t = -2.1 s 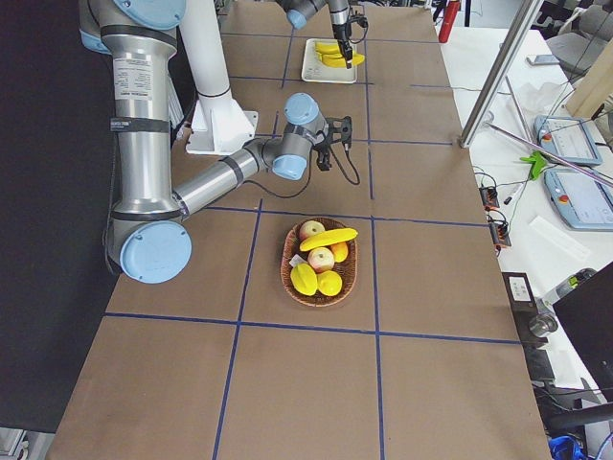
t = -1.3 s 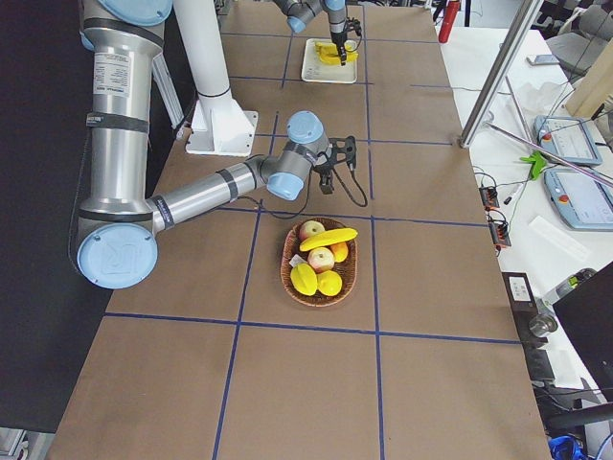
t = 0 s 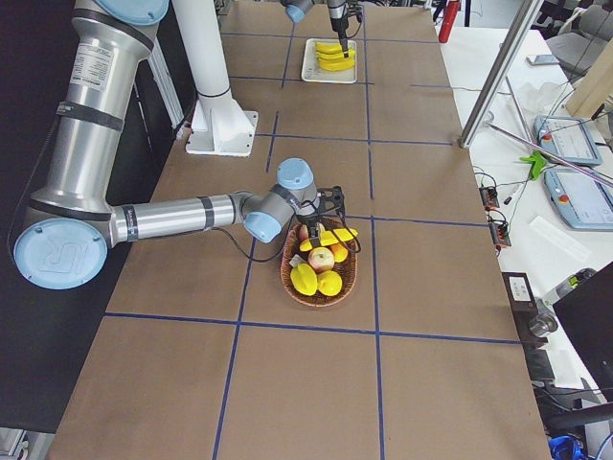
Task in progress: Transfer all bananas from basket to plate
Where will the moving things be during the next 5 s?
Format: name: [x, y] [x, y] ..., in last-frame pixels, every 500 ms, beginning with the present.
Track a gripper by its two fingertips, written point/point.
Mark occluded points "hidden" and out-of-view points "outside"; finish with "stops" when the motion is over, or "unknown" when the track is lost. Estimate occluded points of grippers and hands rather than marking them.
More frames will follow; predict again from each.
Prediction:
yellow banana: [329, 238] [330, 239] [332, 239] [340, 227] [351, 210] [353, 188] [347, 160] [340, 132] [336, 114] stops
robot's left gripper: [343, 50]/[345, 60] [343, 50]/[345, 60] [343, 50]/[345, 59] [344, 50]/[346, 60] [345, 52]/[348, 61] [350, 64]/[357, 69] [349, 73]/[358, 70] [350, 85]/[360, 81] [347, 102]/[357, 99] [341, 115]/[350, 113] [334, 119]/[343, 117]
robot's right gripper: [315, 218]/[319, 243] [314, 231]/[317, 255] [317, 236]/[319, 247] [322, 230]/[324, 239] [330, 214]/[331, 224] [351, 174]/[351, 185] [348, 126]/[347, 135] [325, 112]/[325, 120] [318, 109]/[318, 117] stops

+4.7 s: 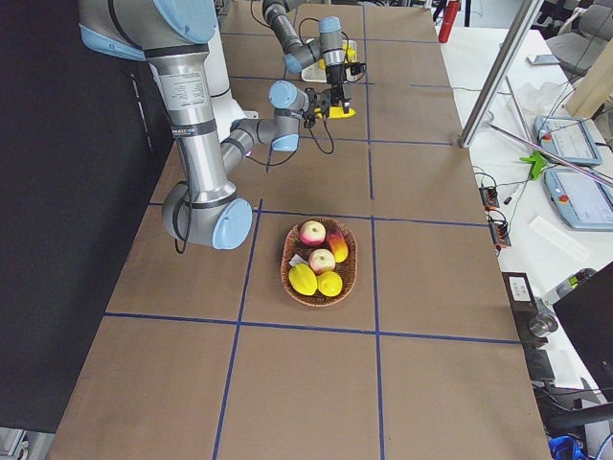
yellow banana: [334, 113] [336, 112] [337, 111] [344, 102] [351, 83] [346, 65] [344, 65] [342, 67] stops
robot's left gripper: [338, 117]/[347, 115] [335, 120]/[342, 119] [339, 120]/[342, 119] [350, 112]/[353, 112] [361, 86]/[365, 86] [352, 70]/[355, 71] [346, 67]/[349, 70] [341, 62]/[346, 67] [347, 35]/[349, 42] [351, 4]/[349, 12] outside/[343, 2]
robot's right gripper: [317, 108]/[317, 116] [317, 108]/[317, 116] [317, 105]/[317, 116] [314, 95]/[314, 120] [328, 112]/[327, 138] [345, 144]/[346, 170] [350, 160]/[352, 186] [353, 180]/[358, 206] [359, 221]/[367, 248] [348, 266]/[352, 298] [347, 278]/[350, 312]

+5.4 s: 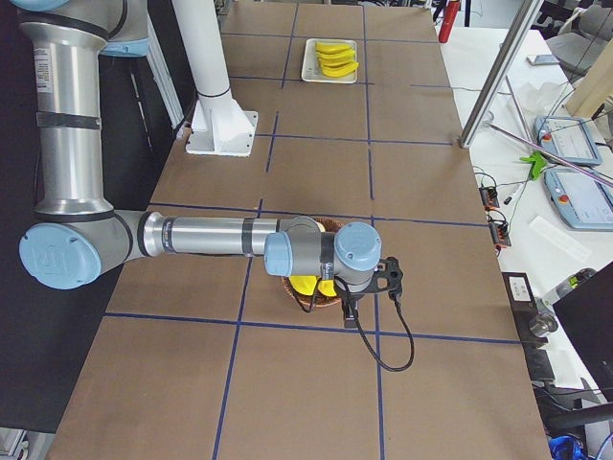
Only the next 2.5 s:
robot's right gripper: [345, 284]/[348, 318] [338, 294]/[338, 329] [334, 304]/[328, 341] [330, 311]/[324, 347] stops

